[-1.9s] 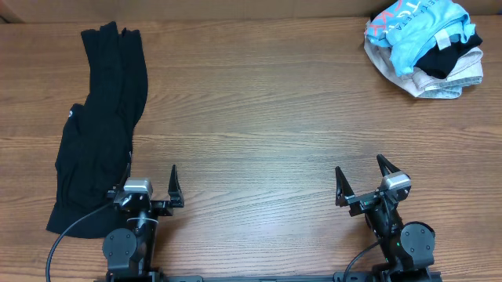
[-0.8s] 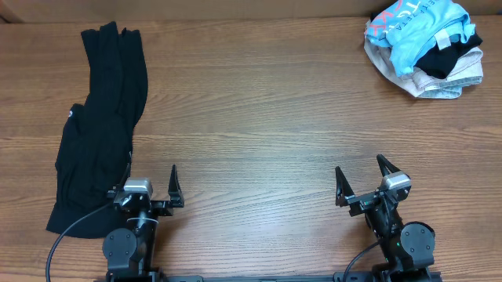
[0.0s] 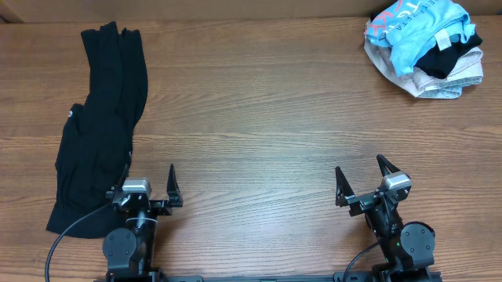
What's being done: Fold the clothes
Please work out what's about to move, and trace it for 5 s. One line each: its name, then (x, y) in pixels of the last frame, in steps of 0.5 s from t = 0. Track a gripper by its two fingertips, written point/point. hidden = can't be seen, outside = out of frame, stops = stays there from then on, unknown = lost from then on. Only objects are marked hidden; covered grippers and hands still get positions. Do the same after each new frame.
robot's left gripper: (129, 165)/(172, 165) (129, 166)/(172, 166) (110, 159)/(160, 160) (127, 120)/(171, 121) (100, 127)/(130, 115) (68, 166)/(83, 149) (80, 162)/(83, 158) (81, 155)/(83, 153) (79, 156)/(84, 151) (67, 147)/(80, 135) (69, 138)/(85, 128)
robot's right gripper: (338, 168)/(378, 156) (333, 172)/(371, 158) (345, 156)/(388, 139) (311, 112)/(345, 103) (272, 107)/(293, 103) (249, 123)/(269, 118) (252, 122)/(274, 117) stops

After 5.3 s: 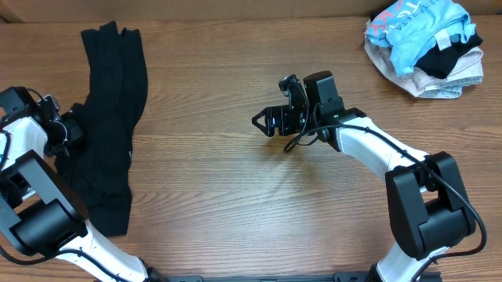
black t-shirt: (103, 138) (103, 138) (102, 136) (102, 134) (113, 119) (170, 82) (245, 60) (261, 61) (250, 58) (240, 55) (229, 64)
robot's left gripper: (74, 138)/(84, 131) (68, 142)/(82, 133) (75, 143)/(82, 138) (71, 131)/(72, 131) (92, 85)/(92, 85) (214, 2)/(214, 2) outside outside outside outside outside
robot's right gripper: (255, 121)/(277, 117) (255, 122)/(277, 117) (255, 121)/(278, 117) (257, 120)/(278, 117) (258, 126)/(275, 124) (282, 124)/(303, 118) (291, 128)/(317, 120) (275, 132)/(300, 126) (255, 130)/(279, 121) (237, 121)/(262, 117) (252, 123)/(263, 122)

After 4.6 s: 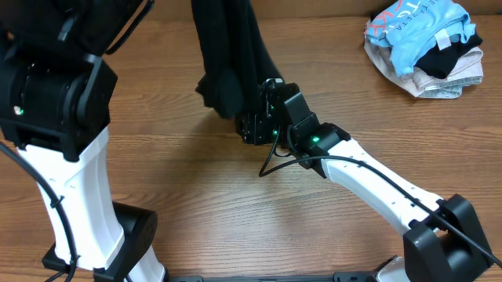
black t-shirt: (234, 55) (227, 67) (227, 78) (224, 72) (259, 143) (247, 122) (235, 102) (224, 82) (231, 100) (239, 118) (241, 128)
robot's left gripper: outside outside outside outside (16, 60)/(17, 60) outside outside (136, 58)/(136, 58) (141, 118)/(142, 118) (145, 154)/(145, 154) (152, 119)/(152, 119)
robot's right gripper: (240, 121)/(261, 119) (254, 123)/(262, 123) (287, 122)/(288, 122) (407, 71)/(408, 71) (434, 98)/(435, 98) outside (370, 9)/(370, 9) (341, 83)/(341, 83) (343, 152)/(344, 152) (336, 200)/(338, 200) (326, 175)/(327, 176)

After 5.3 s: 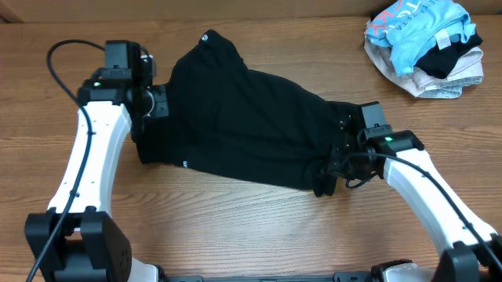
black t-shirt: (239, 125) (239, 125) (239, 125) (239, 125) (237, 133) (231, 144) stops
robot's left gripper: (159, 106)/(159, 106) (161, 98)/(185, 96) (155, 99)/(192, 98) (161, 119)/(195, 118) (157, 150)/(192, 144) (155, 176)/(189, 165) (143, 126)/(179, 118) (144, 33)/(180, 31) (172, 53)/(202, 54) (183, 64)/(204, 65) (181, 59)/(200, 59)
robot's right gripper: (329, 167)/(330, 167) (321, 160)/(346, 169) (313, 137)/(348, 144) (312, 137)/(347, 143) (312, 137)/(347, 143) (312, 139)/(347, 145) (315, 112)/(351, 116) (318, 102)/(355, 105) stops

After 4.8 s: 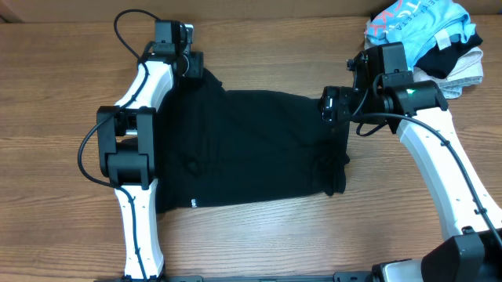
black t-shirt: (231, 146) (231, 146) (231, 146) (231, 146) (231, 147) (231, 148) (231, 148) (233, 145) (233, 152) (232, 161) (231, 164)
robot's left gripper: (181, 61)/(200, 62) (177, 59)/(200, 57) (185, 62)/(185, 62) (176, 69)/(176, 69) (163, 57)/(163, 57) (164, 63)/(164, 63) (164, 65)/(164, 65) (164, 63)/(164, 63) (143, 96)/(144, 96) (140, 132)/(141, 132) (130, 172)/(168, 165)
robot's right gripper: (320, 106)/(355, 109) (320, 106)/(355, 109) (324, 104)/(351, 106) (336, 94)/(358, 95) (324, 95)/(349, 97) (316, 98)/(339, 100) (324, 97)/(325, 97) (337, 82)/(337, 82) (363, 102)/(363, 102) (357, 131)/(357, 131) (345, 149)/(368, 156)

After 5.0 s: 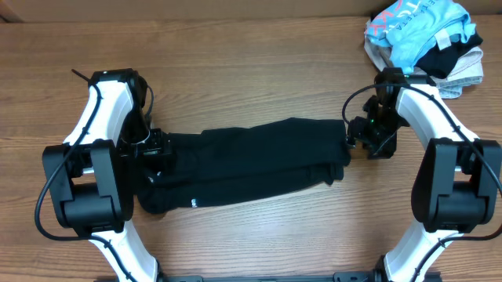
black t-shirt: (231, 164) (231, 165) (241, 164) (274, 160) (257, 162) (256, 163) (256, 163) (256, 163) (256, 163) (255, 164) (253, 166)
robot's left gripper: (130, 172)/(168, 165) (108, 93)/(150, 82) (100, 74)/(144, 61) (98, 70)/(142, 58) (98, 69)/(142, 57) (113, 82)/(154, 70) (156, 139)/(190, 130) (167, 168)/(200, 155) (174, 185)/(204, 173) (185, 179)/(196, 174) (184, 189)/(184, 189)
robot's right gripper: (345, 149)/(368, 156) (319, 151)/(343, 156) (349, 156)/(350, 157) (369, 141)/(370, 141) (293, 150)/(305, 149) (277, 142)/(307, 140) (298, 128)/(333, 129) (299, 125)/(335, 125) (300, 124)/(336, 125) (300, 123)/(336, 124) (310, 124)/(329, 124)

